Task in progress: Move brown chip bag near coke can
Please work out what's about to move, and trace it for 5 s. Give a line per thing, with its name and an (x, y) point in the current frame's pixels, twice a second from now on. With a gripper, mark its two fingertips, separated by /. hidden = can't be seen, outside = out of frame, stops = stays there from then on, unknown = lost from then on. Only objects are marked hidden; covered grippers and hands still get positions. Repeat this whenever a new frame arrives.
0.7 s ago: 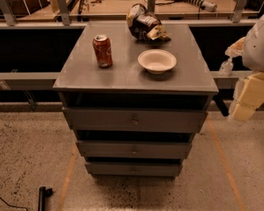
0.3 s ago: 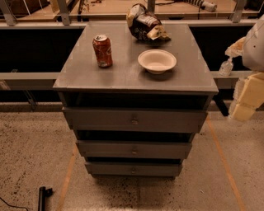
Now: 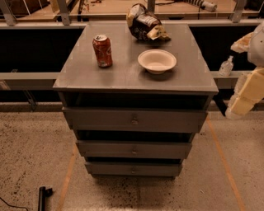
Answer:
robot gripper with yellow fingers: (231, 117)/(228, 112) (219, 93)/(219, 88) (207, 81)/(207, 77) (194, 76)/(195, 72) (181, 71)/(182, 67) (169, 63)/(171, 60) (158, 56)/(160, 52) (147, 48)/(150, 45) (136, 40)/(141, 35) (127, 33)/(135, 25) (123, 33)/(135, 20)

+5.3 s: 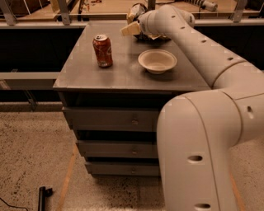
brown chip bag: (147, 24) (146, 24) (146, 24) (144, 25) (143, 25) (138, 26) (130, 27) (125, 28) (122, 30) (122, 36) (122, 37)
robot gripper with yellow fingers: (121, 32)/(134, 18) (125, 32)/(137, 18) (132, 33)/(139, 21) (136, 30)/(140, 24) (139, 28)/(141, 26) (138, 27)/(139, 25) (132, 26)/(134, 24) (128, 27)/(130, 25) (125, 28)/(127, 25) (120, 29)/(124, 23) (112, 32)/(120, 22)

